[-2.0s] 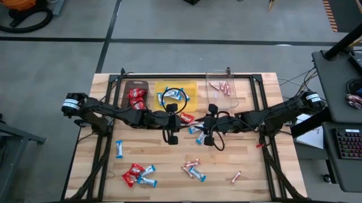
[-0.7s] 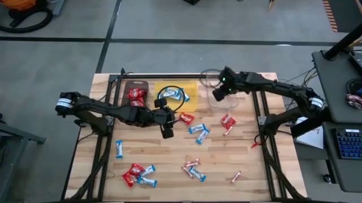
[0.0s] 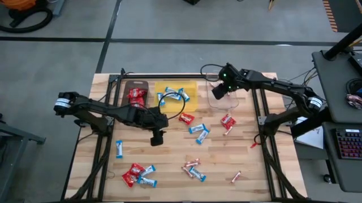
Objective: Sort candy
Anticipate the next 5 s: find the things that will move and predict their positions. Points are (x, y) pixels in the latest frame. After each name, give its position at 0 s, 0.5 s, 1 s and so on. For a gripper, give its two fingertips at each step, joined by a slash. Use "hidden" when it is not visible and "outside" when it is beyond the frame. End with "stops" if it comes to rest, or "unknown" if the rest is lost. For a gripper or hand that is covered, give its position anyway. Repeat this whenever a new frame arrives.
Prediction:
robot's left gripper: (165, 126)/(166, 132) (150, 148)/(150, 154) (136, 165)/(140, 171) (138, 173)/(142, 180) (138, 173)/(142, 179) (139, 175)/(140, 175) (138, 174)/(138, 174) (133, 166)/(135, 173) (132, 163)/(133, 169) (135, 165)/(135, 165) (153, 154)/(153, 154)
robot's right gripper: (219, 89)/(221, 87) (208, 101)/(209, 99) (205, 103)/(207, 101) (205, 103)/(206, 101) (206, 104)/(207, 102) (206, 105)/(208, 102) (206, 105)/(207, 102) (205, 105)/(207, 102) (205, 105)/(206, 103) (205, 106)/(206, 103) (199, 113)/(200, 110)

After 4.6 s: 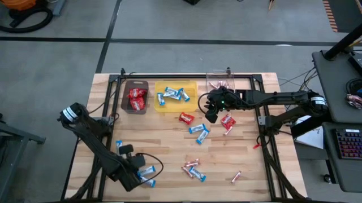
red wrapped candy: hidden hidden (169, 144) (158, 126) (147, 107) (139, 97) (136, 101) (133, 104) stops
robot's left gripper: (137, 164)/(137, 164) (157, 152)/(157, 152) (170, 145)/(170, 145) (140, 101)/(140, 101) (131, 96)/(131, 96) (131, 97)/(133, 100) (159, 112)/(160, 116) (163, 117)/(164, 121) (163, 116)/(164, 120) (163, 116)/(164, 120) (166, 119)/(168, 123)
robot's right gripper: (205, 106)/(206, 103) (197, 117)/(198, 114) (196, 128)/(195, 124) (196, 128)/(196, 125) (196, 128)/(196, 125) (196, 128)/(196, 125) (202, 128)/(202, 125) (204, 131)/(203, 128) (198, 131)/(198, 127) (198, 130)/(198, 125) (197, 129)/(197, 128)

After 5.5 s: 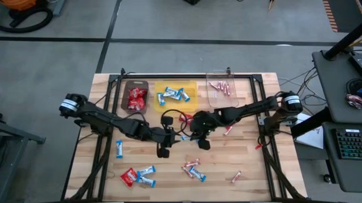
blue and white candy bar: (188, 137) (185, 137) (181, 136) (179, 132) (179, 130) hidden hidden hidden hidden (187, 91) (187, 91)
robot's left gripper: (181, 136)/(180, 140) (181, 136)/(181, 139) (177, 134)/(177, 135) (177, 132)/(177, 132) (177, 130)/(177, 130) (172, 104)/(173, 106) (170, 97)/(171, 100) (152, 125)/(153, 127) (127, 141)/(131, 143) (116, 144)/(121, 147) (118, 146)/(123, 149)
robot's right gripper: (190, 139)/(190, 138) (185, 138)/(185, 137) (185, 135)/(185, 128) (182, 133)/(181, 126) (181, 129)/(181, 129) (180, 102)/(180, 102) (185, 86)/(185, 86) (185, 89)/(187, 85) (182, 100)/(184, 94) (181, 106)/(182, 100) (181, 107)/(182, 100)

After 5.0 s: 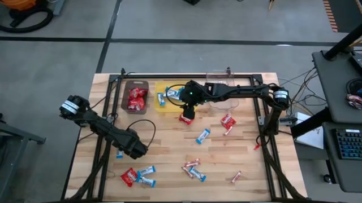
blue and white candy bar: (120, 149) (124, 148) hidden hidden hidden hidden (157, 138) (166, 130) (169, 133) (170, 133) (173, 131)
robot's left gripper: (118, 146)/(123, 149) (138, 149)/(140, 151) (138, 145)/(141, 151) (138, 143)/(136, 149) (139, 144)/(137, 150) (143, 149)/(143, 150) (157, 138)/(157, 138) (167, 126)/(167, 126) (166, 132)/(166, 132) (166, 132)/(168, 134) (167, 131)/(172, 136)
robot's right gripper: (181, 107)/(182, 100) (182, 108)/(184, 102) (184, 110)/(185, 103) (184, 111)/(185, 104) (186, 114)/(187, 107) (192, 124)/(192, 117) (179, 134)/(179, 128) (171, 127)/(173, 121) (177, 130)/(178, 123) (180, 131)/(180, 124) (182, 135)/(182, 128)

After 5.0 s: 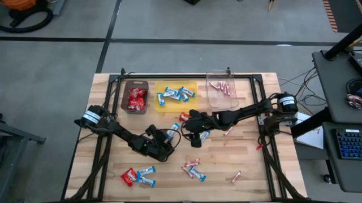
blue and white candy bar: (173, 131) (174, 129) (173, 117) (172, 105) (166, 100) (165, 104) (165, 105) hidden (166, 105) stops
robot's left gripper: (167, 131)/(172, 136) (169, 133)/(170, 133) (168, 130)/(168, 130) (168, 110)/(168, 110) (163, 102)/(163, 102) (164, 100)/(165, 102) (169, 102)/(170, 106) (179, 122)/(178, 127) (173, 126)/(173, 132) (171, 126)/(171, 132) (172, 129)/(173, 135)
robot's right gripper: (182, 135)/(182, 128) (183, 136)/(183, 129) (188, 134)/(188, 127) (200, 131)/(200, 124) (204, 132)/(204, 125) (213, 133)/(214, 126) (226, 133)/(226, 126) (231, 134)/(230, 128) (228, 135)/(227, 129) (228, 135)/(227, 132) (222, 134)/(222, 133)

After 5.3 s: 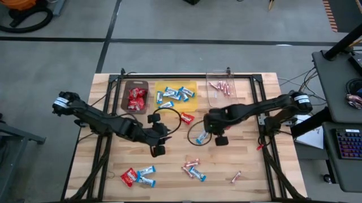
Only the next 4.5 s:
blue and white candy bar: (147, 171) (147, 171) (147, 171) (147, 171) (147, 171) (147, 171) (147, 171) (147, 170) (156, 151) (165, 133)
robot's left gripper: (170, 131)/(171, 136) (165, 130)/(166, 135) (160, 130)/(162, 135) (155, 142)/(156, 147) (146, 158)/(147, 166) (147, 168)/(148, 176) (145, 167)/(146, 173) (146, 168)/(146, 168) (153, 159)/(153, 160) (163, 112)/(163, 112)
robot's right gripper: (212, 131)/(212, 131) (208, 95)/(208, 94) (217, 86)/(218, 86) (214, 89)/(216, 86) (212, 90)/(215, 85) (209, 98)/(212, 92) (208, 102)/(210, 96) (208, 106)/(210, 99) (208, 112)/(209, 105) (213, 121)/(214, 114)

